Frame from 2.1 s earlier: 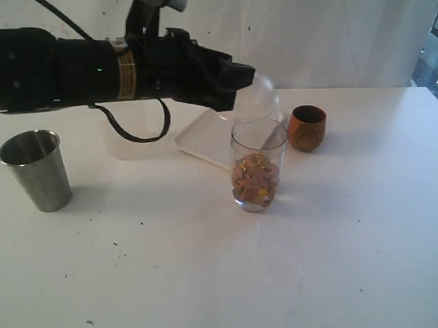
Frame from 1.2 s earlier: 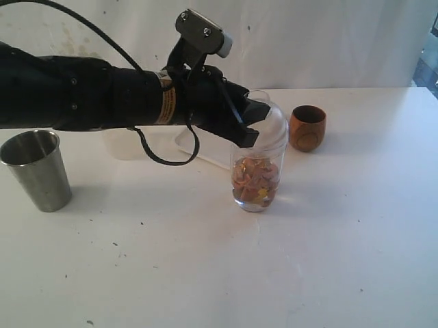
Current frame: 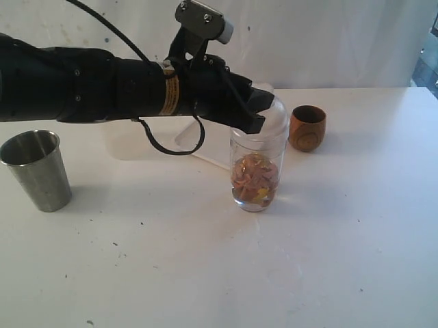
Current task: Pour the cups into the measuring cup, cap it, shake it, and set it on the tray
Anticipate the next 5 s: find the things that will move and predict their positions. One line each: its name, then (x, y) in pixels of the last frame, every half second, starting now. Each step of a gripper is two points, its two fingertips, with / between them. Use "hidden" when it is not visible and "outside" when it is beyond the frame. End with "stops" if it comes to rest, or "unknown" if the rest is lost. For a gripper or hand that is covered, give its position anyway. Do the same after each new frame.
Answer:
clear domed shaker lid: (261, 114) (260, 121) stops
robot's left gripper: (250, 86)/(271, 100) (251, 95)/(271, 109) (249, 83)/(279, 108) (270, 87)/(272, 88) (276, 96)/(276, 97) (275, 94)/(276, 95) (259, 61)/(259, 61) (109, 38)/(109, 38) (245, 87)/(245, 87) (264, 83)/(264, 83) (269, 99)/(269, 99)

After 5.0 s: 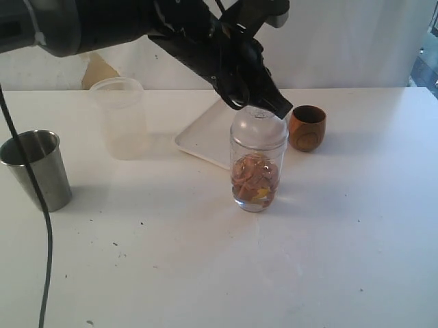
clear domed shaker lid: (260, 123) (260, 123) (260, 123) (260, 123) (260, 123) (260, 123) (260, 123) (260, 123) (261, 120) (261, 120) (250, 101)
clear shaker measuring cup: (257, 166) (257, 166) (257, 166) (257, 166) (257, 166) (257, 166) (257, 166) (257, 166) (258, 164) (258, 164) (252, 147)
robot's left gripper: (269, 99)/(269, 99) (269, 105)/(269, 105) (267, 88)/(281, 98) (258, 65)/(300, 91) (242, 31)/(285, 54) (203, 77)/(264, 105) (231, 147)/(283, 180) (227, 157)/(276, 187) (231, 151)/(281, 173) (241, 138)/(292, 159) (240, 150)/(288, 172)

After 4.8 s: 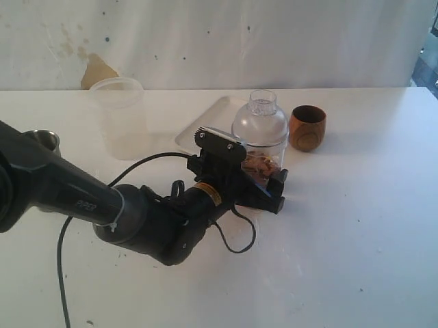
clear domed shaker lid: (261, 120) (229, 62) (201, 10) (240, 35) (278, 60) (263, 49) (180, 7) hidden (32, 25) (64, 46) (85, 59)
clear shaker measuring cup: (258, 164) (239, 114) (222, 69) (246, 93) (270, 117) (251, 115) (181, 63) (43, 35) (15, 67) (22, 58) (37, 49)
robot's left gripper: (237, 153)/(285, 175) (244, 149)/(286, 169) (221, 68)/(268, 68) (241, 95)/(290, 111) (256, 103)/(304, 133) (245, 97)/(291, 130) (179, 59)/(226, 80) outside/(30, 3) (12, 46)/(52, 74) (21, 33)/(48, 74) (49, 32)/(61, 76)

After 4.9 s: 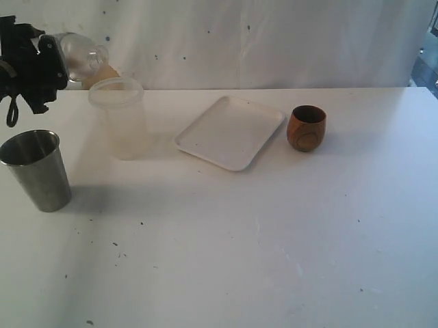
clear domed shaker lid: (83, 58) (88, 62) (88, 59) (87, 57) (86, 59) (86, 59) (85, 60) (82, 47) (79, 35) (78, 33) (76, 27)
clear shaker measuring cup: (37, 49) (39, 47) (38, 38) (37, 33) (39, 32) (39, 32) (39, 31) (39, 17) (38, 6) stops
robot's left gripper: (43, 32)/(58, 76) (54, 27)/(57, 71) (51, 14)/(53, 58) (52, 13)/(51, 57) (54, 12)/(49, 54) (54, 12)/(49, 54) (55, 11)/(48, 52) outside/(42, 36) outside/(36, 20) stops

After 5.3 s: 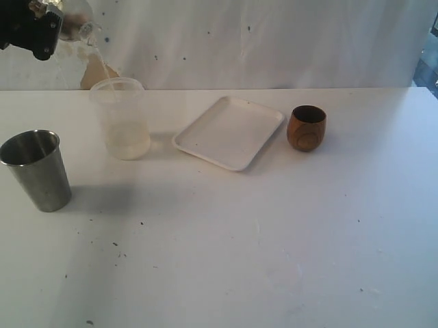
clear domed shaker lid: (75, 19) (72, 12) (69, 6) (71, 10) (82, 20) (91, 31) (93, 43) (105, 65) hidden hidden (217, 16)
clear shaker measuring cup: (42, 1) hidden hidden hidden hidden (63, 3) (69, 10) (73, 21) (81, 12) (159, 28) (221, 67)
robot's left gripper: outside/(32, 4) outside/(29, 2) outside outside outside outside/(48, 2) outside/(47, 1) outside/(73, 29) outside (158, 10)/(203, 12) (207, 76)/(247, 82)

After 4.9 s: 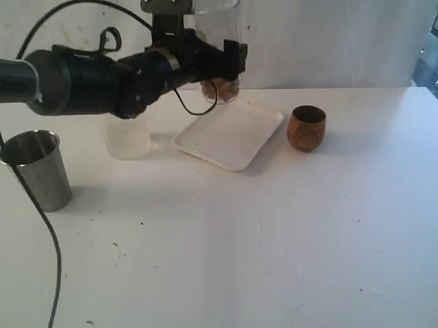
clear domed shaker lid: (216, 1) (221, 56) (228, 73) (229, 77) stops
clear shaker measuring cup: (219, 53) (225, 103) (228, 118) (228, 122) stops
robot's left gripper: (201, 47)/(245, 51) (211, 91)/(249, 100) (209, 93)/(253, 108) (209, 74)/(255, 92) outside/(250, 15) outside outside stops

